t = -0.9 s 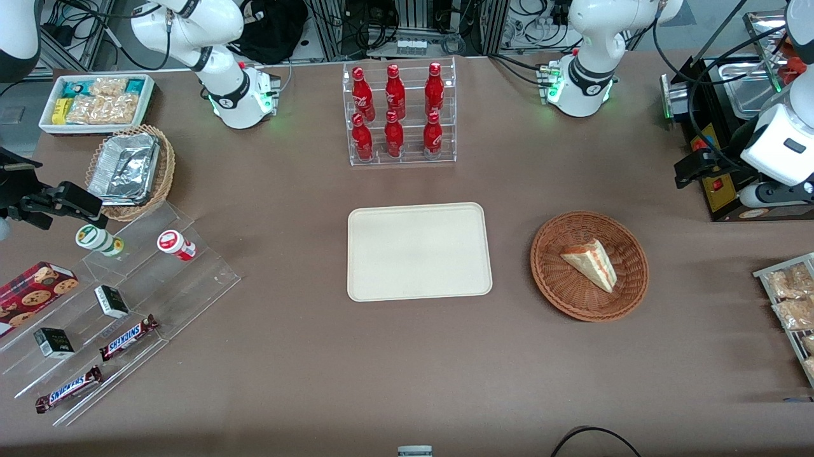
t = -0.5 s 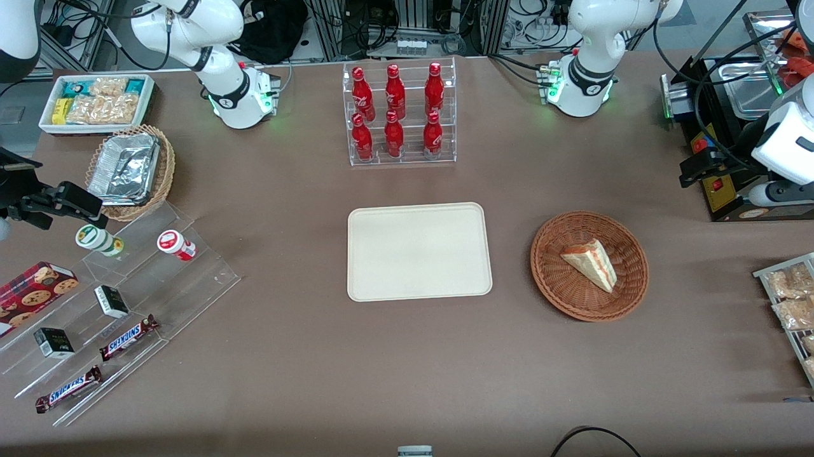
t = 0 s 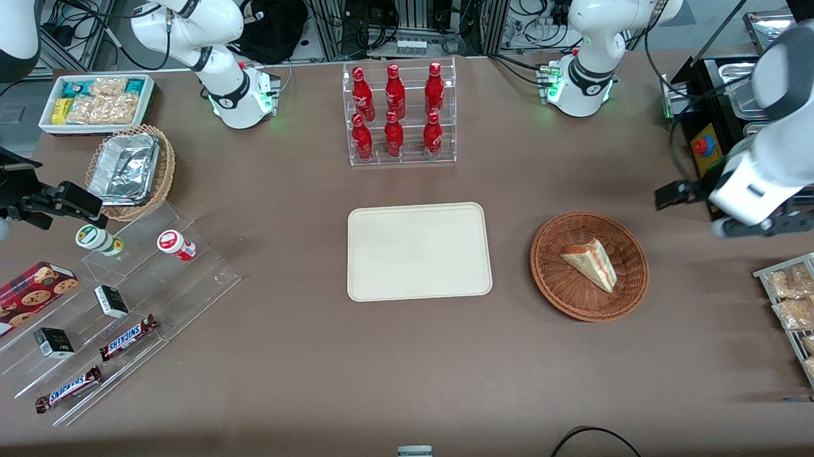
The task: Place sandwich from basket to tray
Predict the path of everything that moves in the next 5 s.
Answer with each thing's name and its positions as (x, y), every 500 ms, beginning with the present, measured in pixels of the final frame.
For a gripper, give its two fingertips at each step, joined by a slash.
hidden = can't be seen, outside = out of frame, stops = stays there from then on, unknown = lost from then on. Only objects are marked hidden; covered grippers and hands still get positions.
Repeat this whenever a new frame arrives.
triangular wrapped sandwich: (591, 264) (591, 264) (591, 264) (591, 264) (591, 264) (592, 264) (594, 267) (578, 255) (489, 246) (428, 246) (421, 256)
gripper: (660, 205)/(707, 200) (613, 236)/(649, 221) (595, 247)/(619, 221) (588, 253)/(609, 228) (581, 256)/(602, 232) (581, 260)/(598, 238) (593, 260)/(597, 254) (584, 240)/(589, 236) (476, 222)/(481, 221) (424, 227)/(428, 226) (420, 238)/(424, 238)

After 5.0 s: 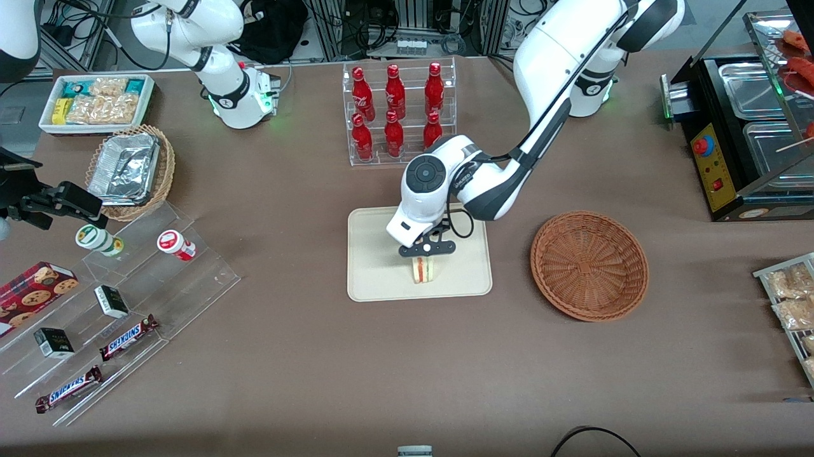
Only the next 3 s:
gripper: (419, 239)/(424, 238) (409, 241)/(430, 239) (447, 239)/(486, 228) (549, 225)/(592, 207) (615, 214)/(662, 203) (657, 187)/(708, 184) (661, 179)/(713, 175)

